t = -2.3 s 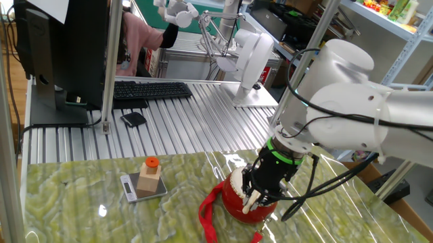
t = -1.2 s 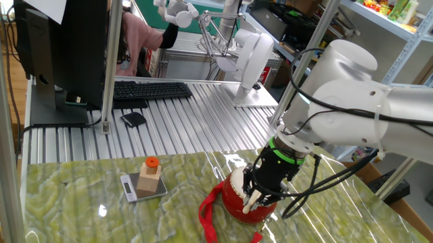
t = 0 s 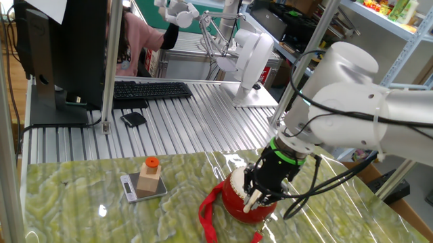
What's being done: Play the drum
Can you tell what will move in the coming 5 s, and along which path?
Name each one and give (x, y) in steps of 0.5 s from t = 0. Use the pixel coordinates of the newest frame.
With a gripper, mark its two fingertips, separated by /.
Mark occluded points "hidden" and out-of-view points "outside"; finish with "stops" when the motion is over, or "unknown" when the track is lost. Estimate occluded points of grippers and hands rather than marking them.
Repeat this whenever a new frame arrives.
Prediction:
wooden drumstick: (258, 193) (258, 194) (259, 194) (260, 192) (261, 190) (265, 186) (266, 184) (258, 187) (257, 187) (255, 188) (254, 189)
gripper: (246, 205)/(249, 207) (245, 205)/(249, 207) (245, 205)/(249, 207) (246, 205)/(250, 207) (248, 202)/(252, 204) (252, 199)/(256, 201) (255, 196)/(258, 199) (248, 198)/(251, 201) (245, 199)/(249, 202) stops

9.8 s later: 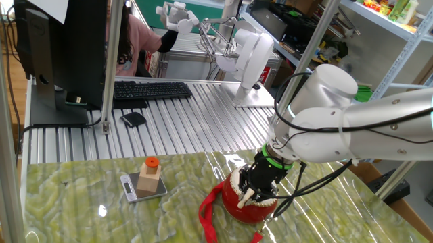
gripper: (240, 201)/(244, 203) (241, 201)/(244, 203) (241, 201)/(244, 203) (240, 200)/(244, 204) (239, 200)/(244, 204) (239, 199)/(245, 205) (238, 197)/(249, 205) (245, 194)/(255, 202) (250, 193)/(259, 199) (257, 195)/(258, 195) (263, 195)/(263, 195)

